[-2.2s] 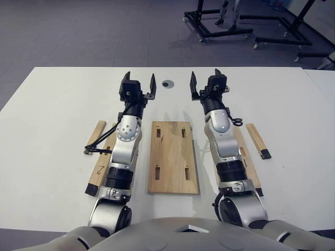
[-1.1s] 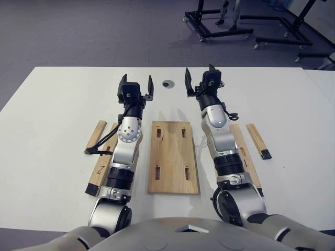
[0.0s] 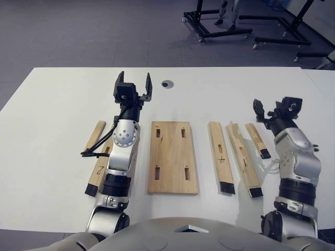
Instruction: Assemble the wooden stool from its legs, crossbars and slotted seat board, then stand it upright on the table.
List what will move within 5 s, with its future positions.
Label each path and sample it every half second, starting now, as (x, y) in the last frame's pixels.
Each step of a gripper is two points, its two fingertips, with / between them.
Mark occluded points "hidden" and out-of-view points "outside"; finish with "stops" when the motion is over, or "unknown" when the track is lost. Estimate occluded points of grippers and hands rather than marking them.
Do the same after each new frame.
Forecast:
short wooden crossbar with black tape: (259, 141) (259, 141) (255, 142) (234, 127) (203, 100) (172, 74) (162, 88) (160, 95) (160, 95) (159, 94) (141, 100)
left gripper: (123, 71)/(148, 73) (123, 78)/(148, 78) (115, 79)/(142, 77) (119, 80)/(142, 75) (135, 82)/(153, 77) (151, 85)/(163, 79) (157, 90)/(168, 83) (160, 93)/(173, 86) (162, 91)/(170, 87) (161, 89)/(168, 84) (145, 91)/(150, 89)
right gripper: (255, 99)/(277, 102) (247, 125)/(267, 124) (246, 141)/(262, 139) (229, 133)/(241, 130) (201, 109)/(211, 105) (173, 86)/(181, 79) (164, 98)/(171, 90) (164, 105)/(171, 96) (162, 106)/(170, 98) (161, 109)/(172, 99) (174, 105)/(189, 96)

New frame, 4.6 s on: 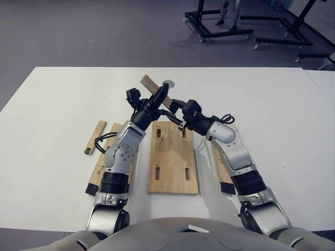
short wooden crossbar with black tape: (159, 94) (136, 101) (112, 113) (97, 128) (97, 133) (98, 135) (99, 134) (100, 134) stops
left gripper: (161, 88)/(168, 83) (141, 92)/(146, 91) (118, 104)/(122, 104) (101, 120)/(106, 120) (100, 125)/(105, 125) (101, 128)/(105, 128) (102, 127)/(106, 127) (103, 126)/(107, 126) (103, 127)/(108, 127) stops
right gripper: (161, 110)/(172, 99) (177, 104)/(194, 95) (188, 100)/(209, 93) (190, 101)/(211, 95) (189, 102)/(211, 97) stops

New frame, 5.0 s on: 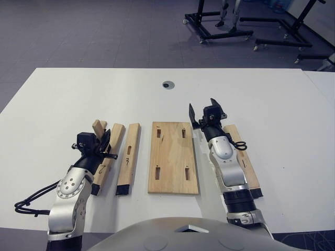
left gripper: (105, 129)/(110, 129) (103, 129)/(108, 129) (98, 116)/(110, 117) (96, 92)/(113, 93) (96, 61)/(116, 63) (101, 91)/(118, 93) (97, 90)/(114, 91) (83, 123)/(100, 126) (74, 150)/(91, 155) (83, 152)/(98, 156) (91, 155)/(106, 158)
right gripper: (190, 103)/(211, 98) (191, 103)/(212, 98) (193, 102)/(215, 98) (195, 102)/(216, 98) (195, 101)/(217, 98) (195, 98)/(216, 94) (195, 97)/(216, 94) (196, 101)/(217, 99) (197, 104)/(218, 102) (195, 104)/(217, 101) (194, 103)/(215, 100)

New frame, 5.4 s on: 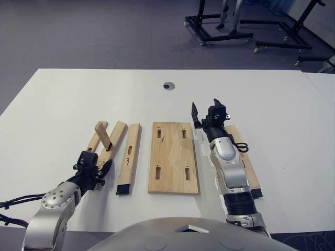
short wooden crossbar with black tape: (104, 136) (106, 101) (126, 87) (141, 93) (147, 97) (163, 86) (169, 96) (170, 105) (171, 110) (172, 114) (174, 111)
wooden leg marked 2: (106, 155) (125, 119) (159, 106) (178, 112) (184, 115) (197, 100) (200, 97) (201, 103) (202, 107) (203, 111) (204, 110)
left gripper: (97, 157)/(111, 159) (115, 126)/(129, 129) (145, 116)/(157, 123) (159, 123)/(171, 133) (164, 127)/(176, 136) (161, 129)/(172, 141) (156, 133)/(164, 144) (155, 134)/(164, 145) (153, 134)/(162, 144) stops
right gripper: (193, 102)/(214, 99) (186, 100)/(198, 94) (179, 102)/(179, 91) (180, 99)/(175, 90) (182, 92)/(176, 88) (195, 83)/(191, 76) (189, 94)/(191, 82) (190, 104)/(190, 90) (191, 109)/(191, 95) (192, 114)/(192, 100) (201, 98)/(203, 83)

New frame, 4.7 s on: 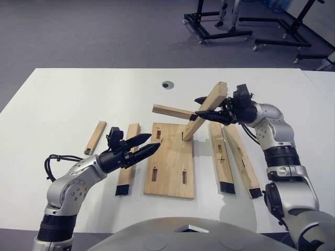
wooden leg marked 2: (205, 111) (203, 109) (200, 108) stops
wooden leg marked 1: (244, 161) (244, 161) (244, 161) (244, 161) (244, 161) (243, 161) (243, 161) (250, 91) (232, 63) (187, 94) (160, 116)
left gripper: (152, 134)/(161, 143) (152, 134)/(161, 142) (151, 134)/(161, 141) (150, 135)/(160, 141) (140, 137)/(153, 141) (131, 140)/(146, 141) (121, 142)/(139, 141) (118, 119)/(134, 121) (125, 108)/(137, 114) (142, 111)/(151, 121) (151, 110)/(161, 121)
right gripper: (195, 112)/(194, 100) (205, 88)/(209, 71) (209, 79)/(215, 58) (203, 93)/(207, 71) (213, 117)/(222, 101) (223, 141)/(236, 132) (233, 165)/(250, 163) (241, 102)/(257, 101) (228, 83)/(241, 80) (193, 120)/(200, 108) (171, 139)/(175, 123)

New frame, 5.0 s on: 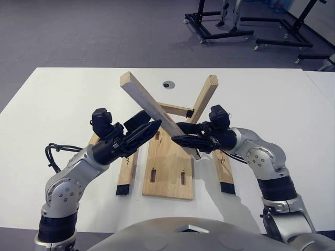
wooden leg marked 1: (160, 116) (152, 120) (148, 124) (146, 124) (135, 118) (119, 107) (113, 102) (123, 106) (133, 111) (137, 116) (137, 120)
left gripper: (151, 110)/(161, 121) (159, 110)/(166, 120) (160, 110)/(166, 119) (157, 111)/(161, 117) (148, 105)/(153, 113) (134, 95)/(141, 106) (130, 91)/(138, 105) (139, 96)/(146, 110) (148, 101)/(154, 116) (152, 107)/(156, 122) (153, 113)/(156, 127)
right gripper: (171, 139)/(175, 123) (165, 142)/(169, 127) (161, 144)/(164, 130) (159, 144)/(161, 129) (162, 149)/(163, 131) (169, 156)/(170, 135) (174, 160)/(174, 137) (176, 158)/(176, 135) (179, 156)/(178, 133) stops

